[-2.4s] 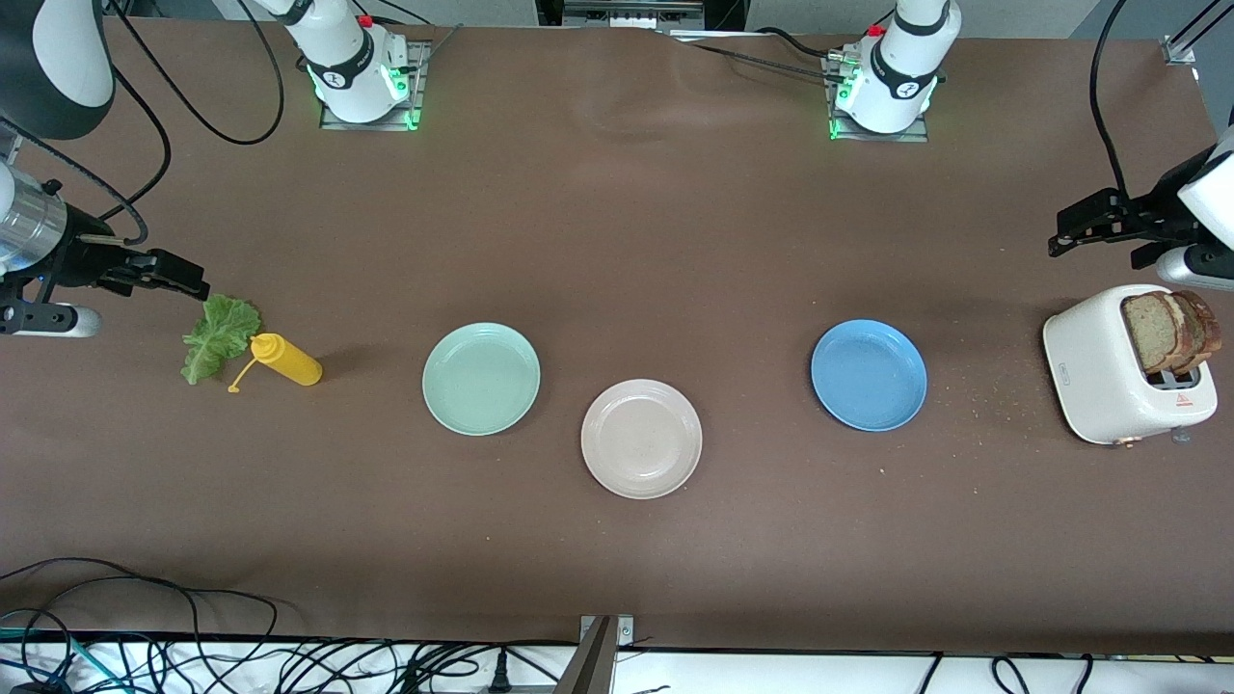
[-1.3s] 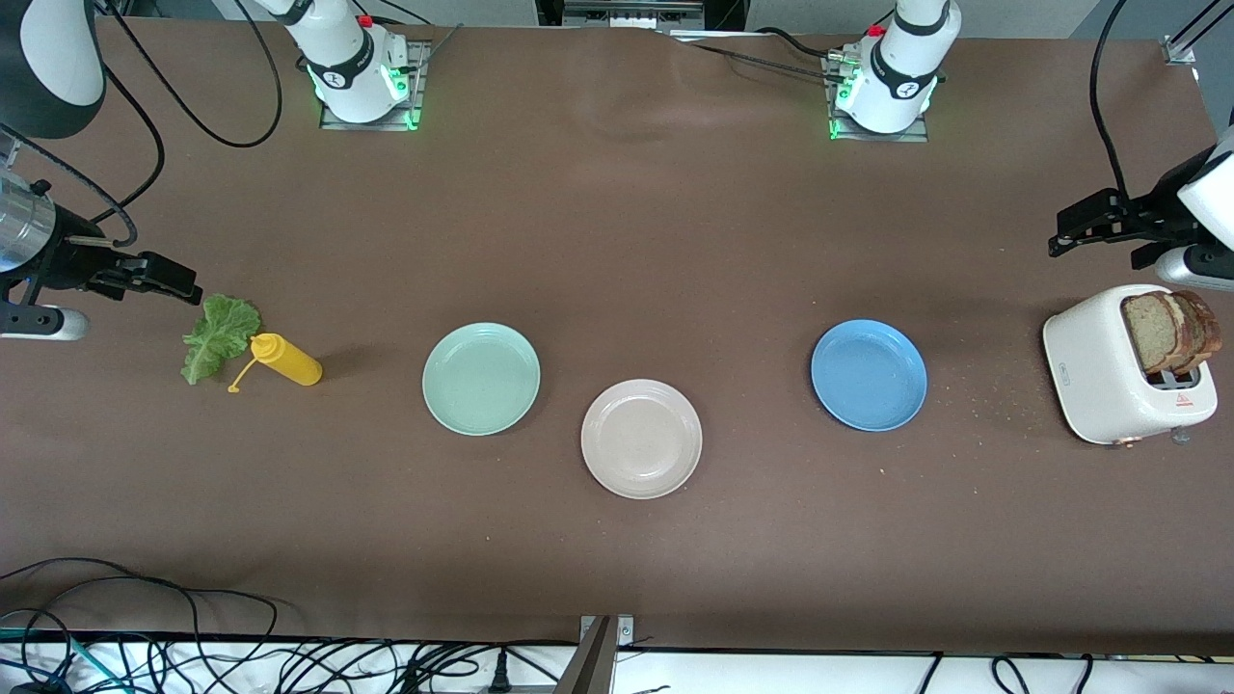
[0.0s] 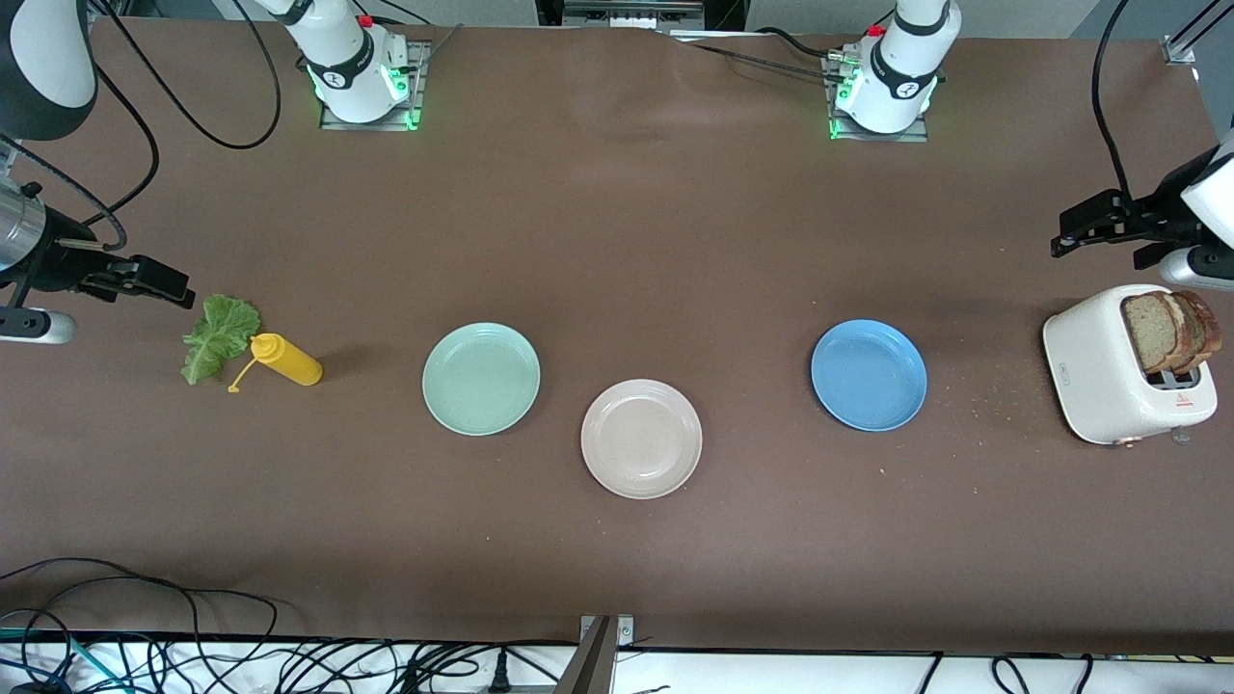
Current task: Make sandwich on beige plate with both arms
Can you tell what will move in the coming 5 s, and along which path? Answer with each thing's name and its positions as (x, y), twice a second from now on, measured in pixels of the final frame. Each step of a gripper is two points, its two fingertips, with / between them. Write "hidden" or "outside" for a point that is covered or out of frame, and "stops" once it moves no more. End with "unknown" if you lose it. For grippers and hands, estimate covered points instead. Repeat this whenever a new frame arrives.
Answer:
robot's left gripper: (1055, 250)/(1131, 261) (1065, 253)/(1141, 262) (1071, 254)/(1149, 263) (1070, 254)/(1149, 263) (1070, 253)/(1149, 263) (1070, 253)/(1149, 263) (1068, 258)/(1145, 267) (1123, 276)/(1196, 274) (1139, 302)/(1214, 297) (1167, 334)/outside (1158, 349)/(1227, 340)

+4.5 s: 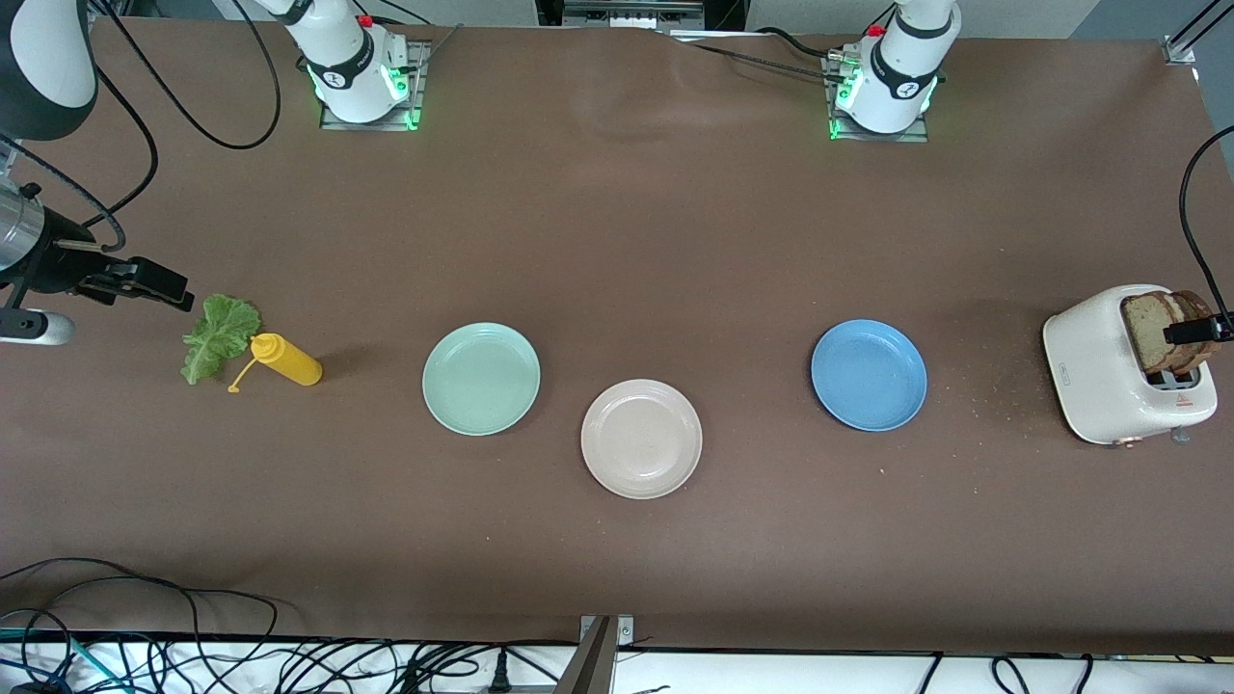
bread slice: (1145, 335) (1145, 335) (1145, 335) (1145, 335) (1144, 336) (1141, 337) (1144, 337) (1163, 338) (1094, 349) (935, 360) (807, 369)
robot's left gripper: (1168, 335)/outside (1156, 351)/(1225, 341) (1134, 355)/(1199, 345) (1126, 347)/(1188, 337) (1145, 326)/(1174, 320) (1161, 323)/(1166, 322) (1166, 326)/(1171, 325) (1200, 317)/(1205, 316) (1146, 329)/(1150, 329) (969, 348)/(972, 349) (824, 360)/(826, 360)

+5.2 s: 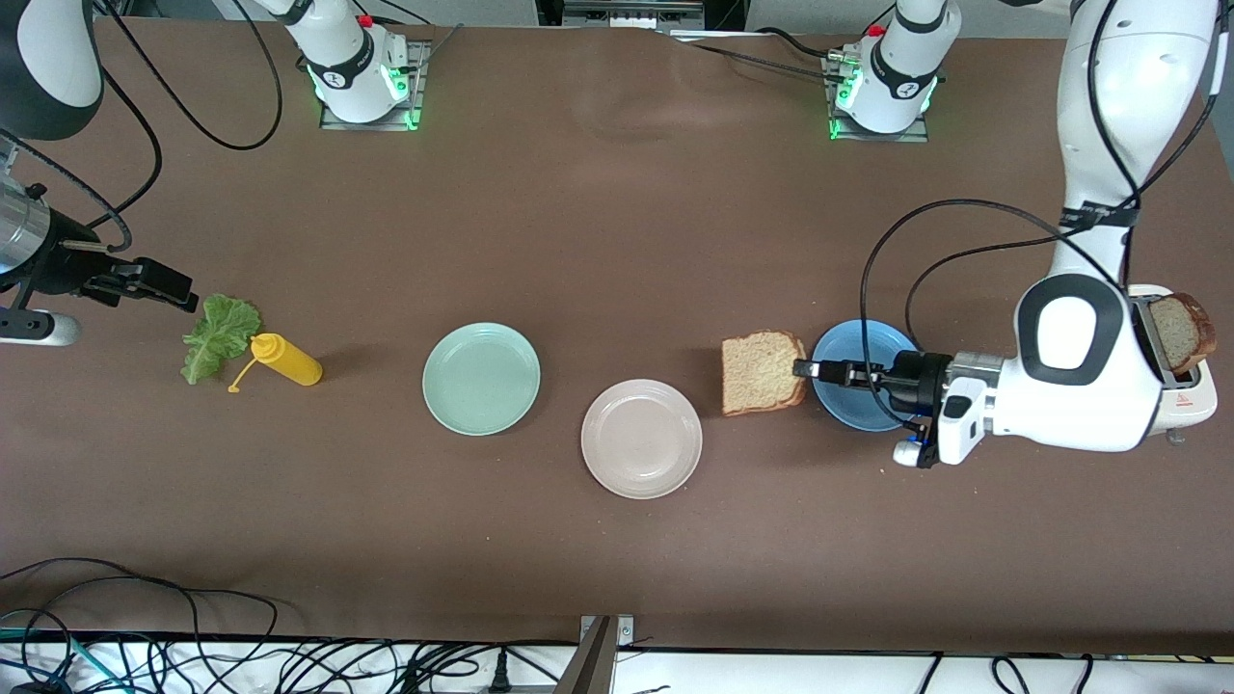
bread slice: (764, 372) (725, 388) (687, 403) (649, 419) (631, 426) (629, 432) (627, 434) (641, 438) stops
green lettuce leaf: (220, 335) (220, 335) (220, 335) (220, 335) (220, 335) (220, 335) (220, 335) (219, 333) (210, 330) (197, 326) (197, 314)
robot's left gripper: (793, 366)/(795, 366) (751, 386)/(752, 386) (711, 395)/(713, 395) (678, 408)/(680, 408) (656, 414)/(658, 414) (652, 419)/(653, 418) (650, 421)/(658, 420) (664, 431)/(691, 430) (698, 434)/(730, 433) (787, 425)/(826, 425) (883, 399)/(930, 401)
robot's right gripper: (120, 299)/(190, 305) (120, 300)/(190, 305) (85, 298)/(156, 308) (84, 303)/(148, 318) (124, 314)/(180, 330) (157, 310)/(207, 326) (178, 308)/(224, 326) (183, 327)/(229, 343) (197, 339)/(209, 343) (178, 333)/(183, 334) (153, 314)/(158, 314)

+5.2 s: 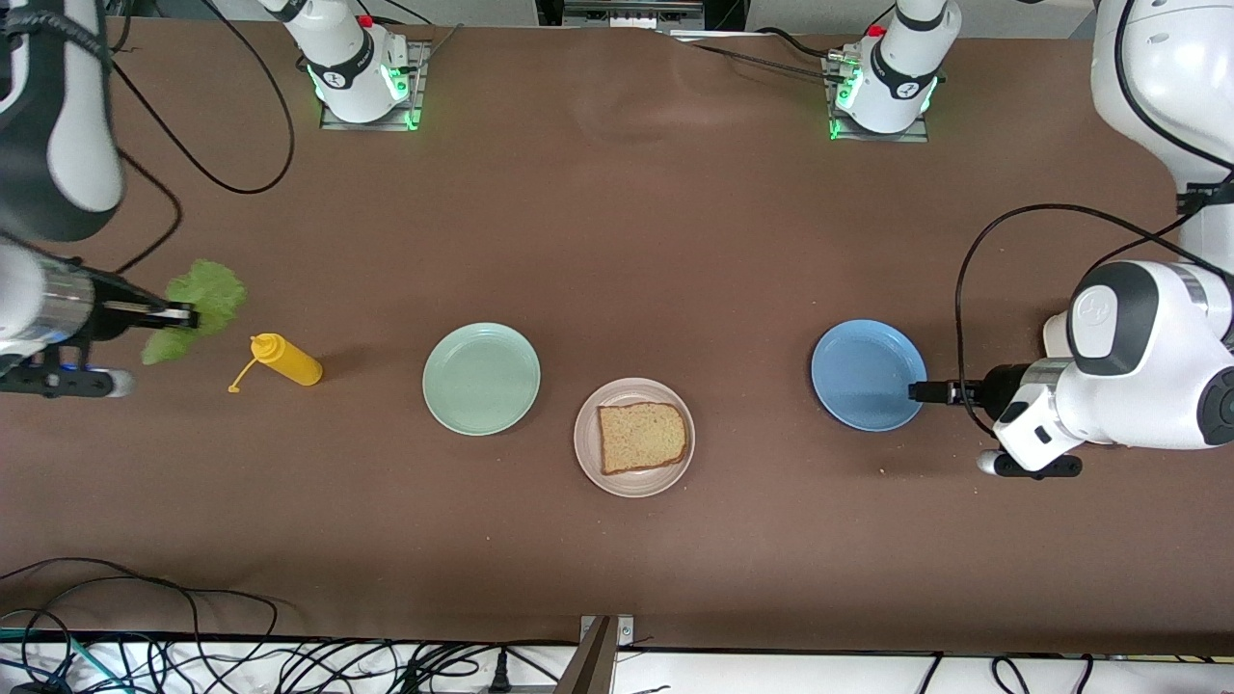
green lettuce leaf: (197, 308) (394, 341) (559, 397) (612, 417) (649, 428) (652, 424) (644, 432) (638, 438) stops
robot's left gripper: (911, 390)/(963, 392) (973, 365)/(1034, 367) (1015, 336)/(1080, 336) (1045, 306)/(1114, 305) (1047, 294)/(1118, 293) (1059, 295)/(1132, 294) stops
robot's right gripper: (190, 319)/(195, 319) (383, 353)/(388, 354) (542, 404)/(544, 408) (630, 425)/(630, 429) (630, 426)/(629, 431) (634, 419)/(634, 423) (635, 414)/(632, 436) (629, 395)/(625, 449) (545, 379)/(557, 437) (353, 328)/(394, 375) (169, 315)/(239, 333)

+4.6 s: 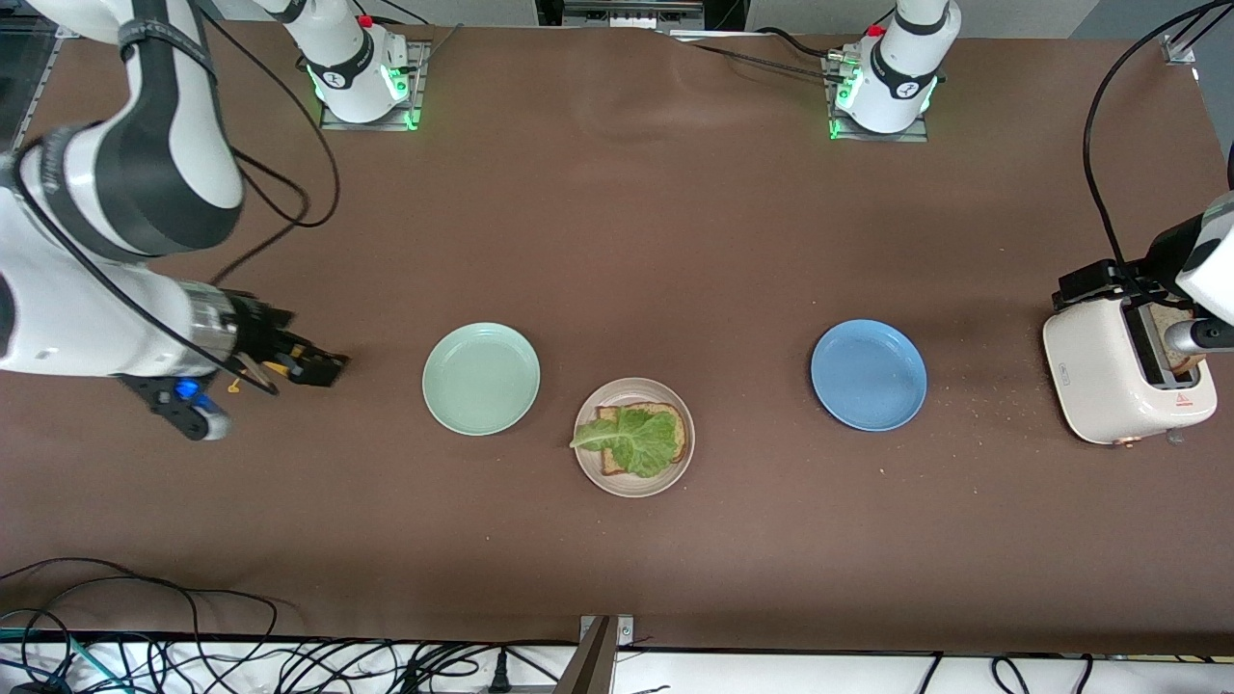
robot's right gripper: (289, 320)/(340, 360) (143, 309)/(216, 323) (143, 317)/(214, 321) (152, 310)/(222, 310) (92, 314)/(160, 298) (138, 349)/(186, 310) (193, 367)/(225, 320) (244, 376)/(268, 329) (270, 379)/(291, 331) (292, 379)/(307, 341) (315, 380)/(322, 362)

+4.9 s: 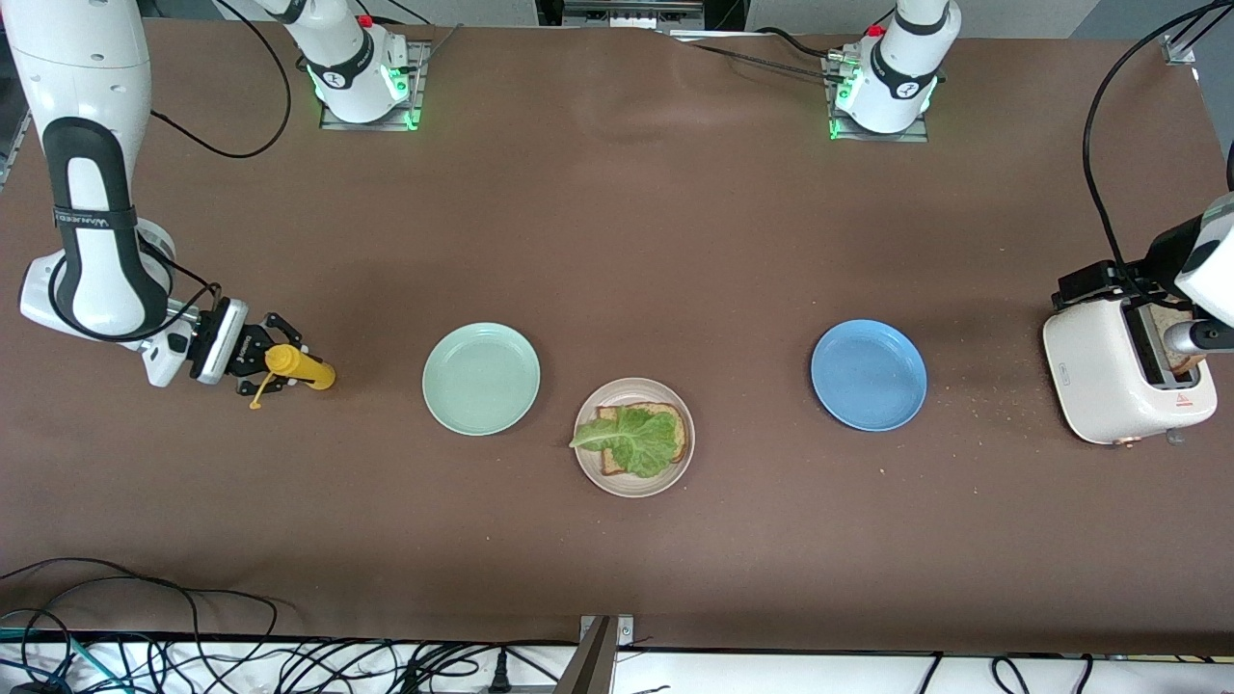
yellow mustard bottle: (299, 366) (317, 390) (401, 392) (478, 369) (524, 356) (541, 356) (531, 376) (519, 388) (510, 389) (466, 392) (366, 399)
robot's left gripper: (1056, 303)/(1127, 300) (1059, 303)/(1130, 300) (1059, 303)/(1131, 300) (1059, 303)/(1131, 300) (1060, 303)/(1131, 300) (1060, 303)/(1131, 300) (1062, 303)/(1133, 299) (1062, 303)/(1133, 299) (1062, 303)/(1133, 299) (1062, 304)/(1133, 301) (1100, 308)/(1171, 298)
robot's right gripper: (312, 378)/(319, 359) (327, 394)/(331, 382) (391, 390)/(394, 384) (463, 371)/(465, 366) (518, 352)/(519, 348) (524, 361)/(524, 357) (504, 383)/(504, 379) (512, 399)/(512, 395) (508, 402)/(509, 398) (450, 394)/(452, 389) (328, 389)/(332, 383)

